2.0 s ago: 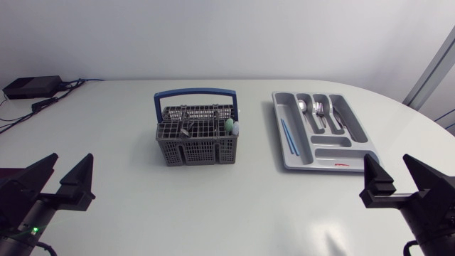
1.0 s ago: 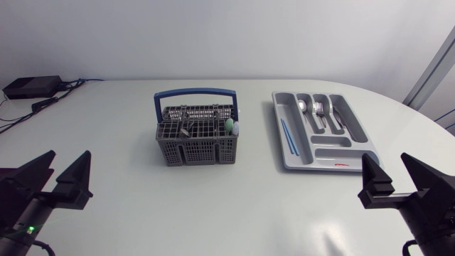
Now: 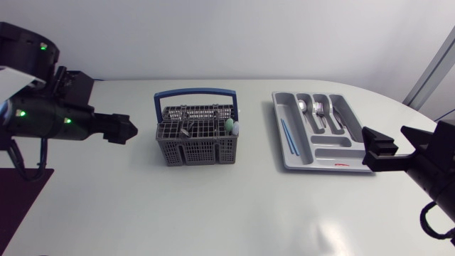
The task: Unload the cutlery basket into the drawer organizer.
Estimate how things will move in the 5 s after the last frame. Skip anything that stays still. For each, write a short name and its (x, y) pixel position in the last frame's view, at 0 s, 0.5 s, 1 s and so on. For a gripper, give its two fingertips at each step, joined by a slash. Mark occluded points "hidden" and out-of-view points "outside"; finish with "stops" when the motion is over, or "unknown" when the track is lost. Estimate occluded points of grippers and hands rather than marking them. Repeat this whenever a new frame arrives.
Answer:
metal teaspoon: (189, 140) (189, 140) (189, 140) (189, 140) (189, 140) (189, 140) (189, 140) (189, 140) (190, 140) (189, 135) (185, 125)
robot's left gripper: (110, 134)/(140, 138) (144, 122)/(169, 136) (166, 113)/(177, 144) (181, 117)/(179, 148) (179, 122)/(177, 135) (183, 128)/(181, 138) (186, 132)/(184, 141) (186, 133)/(185, 137) (187, 134)/(187, 134) (185, 127)/(185, 127) (177, 112)/(177, 112)
robot's right gripper: (360, 130)/(401, 130) (348, 142)/(386, 141) (326, 158)/(358, 144) (316, 169)/(342, 146) (309, 169)/(333, 146) (307, 168)/(331, 145) (307, 167)/(330, 144) (306, 166)/(330, 143) (306, 166)/(330, 143) (307, 167)/(330, 144) (310, 166)/(335, 143)

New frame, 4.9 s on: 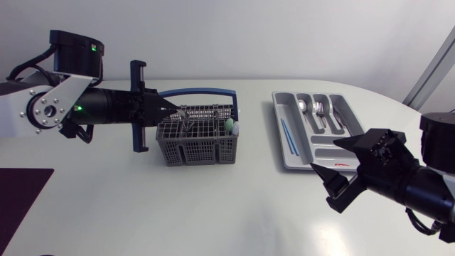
metal teaspoon: (186, 127) (180, 117) (217, 104) (253, 116) (271, 122) (275, 120) (277, 121) hidden hidden (257, 158) (267, 149)
robot's left gripper: (179, 115)/(179, 115) (171, 105)/(171, 105) (208, 88)/(208, 88) (239, 100)/(239, 100) (254, 113)/(254, 113) (259, 108)/(259, 108) (260, 110)/(260, 110) (261, 112)/(261, 112) (262, 112)/(262, 113) (244, 93)/(272, 108) (227, 99)/(254, 122)
robot's right gripper: (309, 167)/(333, 144) (314, 162)/(341, 137) (307, 150)/(337, 125) (280, 142)/(308, 119) (268, 128)/(291, 110) (264, 125)/(280, 111) (266, 123)/(276, 114) (269, 122)/(273, 117) (268, 125)/(272, 121) (267, 133)/(270, 130) (279, 144)/(284, 138)

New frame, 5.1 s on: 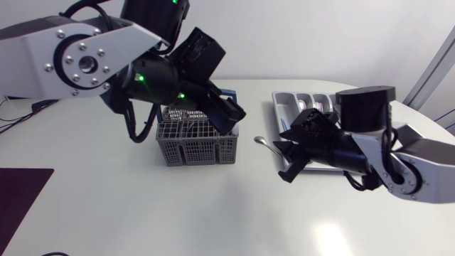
metal teaspoon: (269, 146) (269, 146) (269, 146) (269, 146) (269, 146) (269, 147) (269, 147) (266, 149) (263, 158) stops
robot's left gripper: (220, 99)/(246, 124) (198, 110)/(218, 139) (191, 114)/(210, 145) (190, 114)/(209, 146) (190, 113)/(208, 145) (189, 113)/(208, 146) (189, 115)/(207, 147) (189, 118)/(207, 151) stops
robot's right gripper: (274, 145)/(280, 137) (262, 148)/(272, 136) (262, 148)/(273, 136) (264, 148)/(273, 137) (266, 146)/(273, 134) (263, 148)/(269, 137) (264, 148)/(267, 143) (262, 151)/(264, 148) (261, 161)/(262, 158) (257, 161)/(260, 155) (257, 166)/(262, 155)

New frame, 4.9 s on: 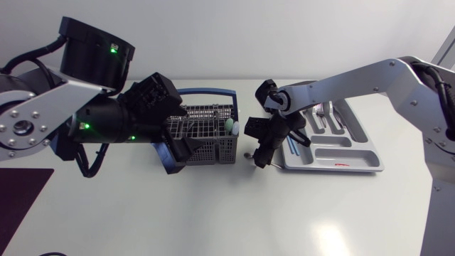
metal teaspoon: (262, 160) (262, 160) (260, 158) (261, 163) (266, 164) (299, 159) (339, 157) (343, 163) stops
robot's left gripper: (186, 118)/(204, 152) (186, 118)/(204, 152) (186, 119)/(204, 152) (186, 123)/(203, 157) (186, 124)/(203, 158) (186, 124)/(203, 158) (188, 126)/(205, 160) (190, 128)/(206, 162) (189, 119)/(208, 152) (177, 109)/(199, 138) (179, 114)/(200, 140)
robot's right gripper: (257, 167)/(262, 156) (259, 162)/(261, 156) (257, 159)/(257, 158) (258, 163)/(259, 162) (262, 166)/(263, 165) (296, 161)/(296, 160) (337, 160)/(337, 159) (342, 160)/(341, 155) (339, 154)/(342, 131) (312, 174)/(318, 144) (304, 182)/(312, 151)

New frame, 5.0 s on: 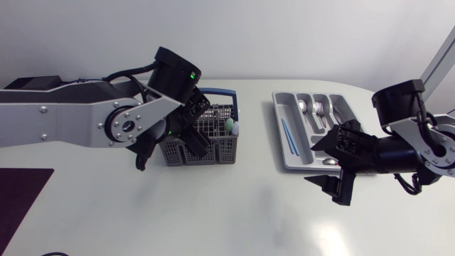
metal teaspoon: hidden hidden hidden hidden hidden hidden hidden hidden hidden (212, 104) (234, 111)
robot's left gripper: (179, 114)/(200, 140) (176, 120)/(196, 141) (182, 125)/(196, 140) (183, 126)/(194, 136) (188, 129)/(191, 132) (189, 127)/(189, 128) (187, 119)/(188, 120) (184, 107)/(185, 107) (173, 81)/(173, 81) (201, 93)/(202, 94) (222, 97)/(223, 97)
robot's right gripper: (304, 182)/(312, 151) (302, 186)/(310, 155) (302, 188)/(310, 156) (304, 189)/(312, 157) (306, 188)/(313, 157) (305, 191)/(313, 159) (302, 191)/(310, 159) (300, 189)/(308, 156) (289, 171)/(304, 137) (267, 153)/(289, 119) (238, 133)/(259, 109)

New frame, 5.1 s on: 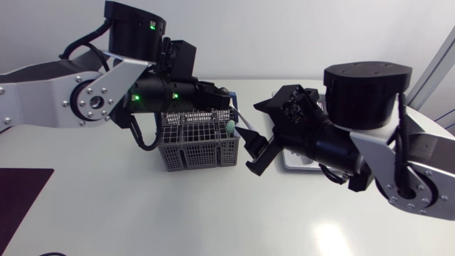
metal teaspoon: (238, 112) (241, 114) (242, 114) (241, 114) (267, 122) (321, 145) (344, 151) (344, 156) (338, 163) stops
robot's left gripper: (225, 101)/(225, 101) (230, 105)/(230, 105) (230, 106)/(230, 106) (225, 104)/(230, 105) (206, 84)/(228, 87) (221, 118)/(240, 140) (226, 109)/(242, 135) (231, 106)/(246, 134) (242, 105)/(250, 138) (241, 118)/(227, 150) (248, 118)/(228, 144)
robot's right gripper: (234, 130)/(255, 107) (234, 120)/(246, 108) (236, 118)/(239, 115) (237, 117)/(237, 117) (262, 125)/(262, 124) (313, 148)/(314, 148) (337, 154)/(337, 154) (338, 161)/(338, 159) (341, 165)/(345, 148) (339, 172)/(343, 151) (329, 179)/(333, 156)

